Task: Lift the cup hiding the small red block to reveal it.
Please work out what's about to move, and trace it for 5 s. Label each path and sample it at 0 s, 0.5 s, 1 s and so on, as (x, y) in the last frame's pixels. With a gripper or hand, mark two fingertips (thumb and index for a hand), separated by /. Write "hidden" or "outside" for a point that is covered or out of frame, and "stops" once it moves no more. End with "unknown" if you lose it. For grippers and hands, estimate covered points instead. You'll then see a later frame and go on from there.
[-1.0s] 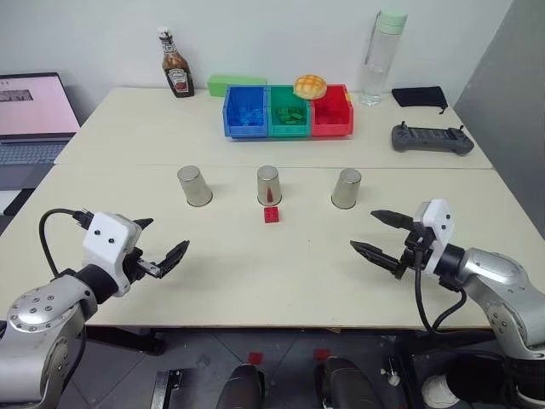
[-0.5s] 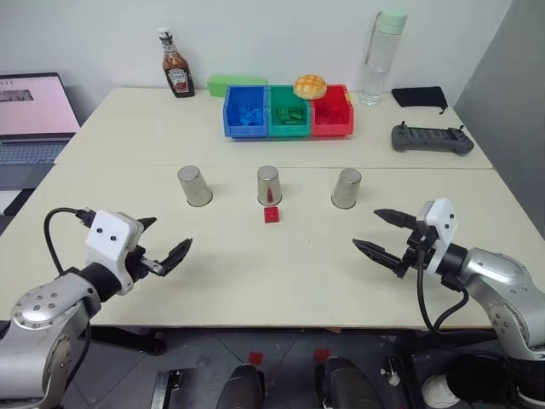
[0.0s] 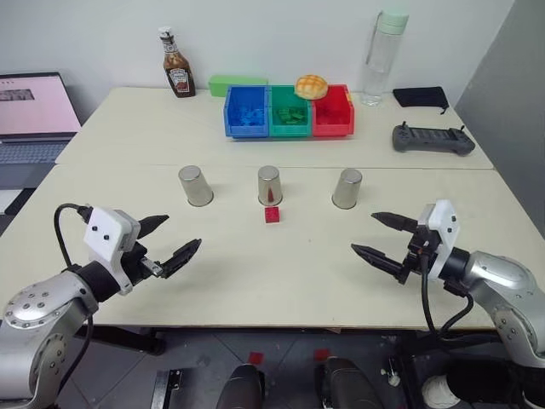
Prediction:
steel cup: (269, 186) (266, 180) (262, 173) (272, 206) hidden (196, 187) stops
steel cup: (195, 187) (195, 187) (195, 187) (195, 187) (225, 203) (268, 194) (277, 192) stops
left gripper: (169, 216)/(201, 239) (165, 218)/(198, 241) (158, 219)/(192, 242) (156, 217)/(190, 241) (158, 218)/(192, 242) (158, 217)/(192, 241) (151, 209)/(185, 229) (159, 200)/(192, 215) (171, 191)/(203, 202) (180, 181)/(210, 190) (186, 174)/(216, 181)
right gripper: (371, 215)/(351, 245) (375, 216)/(354, 246) (377, 217)/(356, 247) (374, 218)/(353, 248) (374, 218)/(353, 248) (373, 218)/(352, 248) (367, 212)/(345, 243) (340, 213)/(321, 246) (327, 216)/(310, 250) stops
hand on the left: outside outside outside (228, 132)/(209, 113) (232, 199)/(213, 204) (335, 120)/(328, 101) outside outside outside outside outside
hand on the right: outside outside (276, 168)/(248, 164) (279, 216)/(258, 208) (254, 170)/(232, 161) (267, 90)/(256, 78) outside outside outside outside outside

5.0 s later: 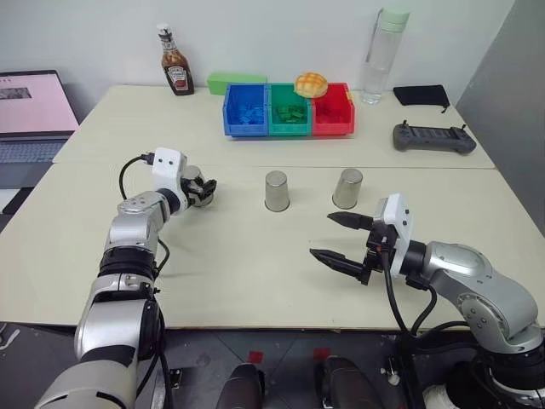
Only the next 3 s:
steel cup: (196, 187) (197, 185) (153, 165) (150, 188) (149, 193) stops
left gripper: (186, 174)/(216, 181) (186, 175)/(213, 181) (143, 156)/(169, 159) (140, 177)/(167, 181) (136, 178)/(166, 182) (123, 182)/(159, 189) (119, 199)/(156, 212)

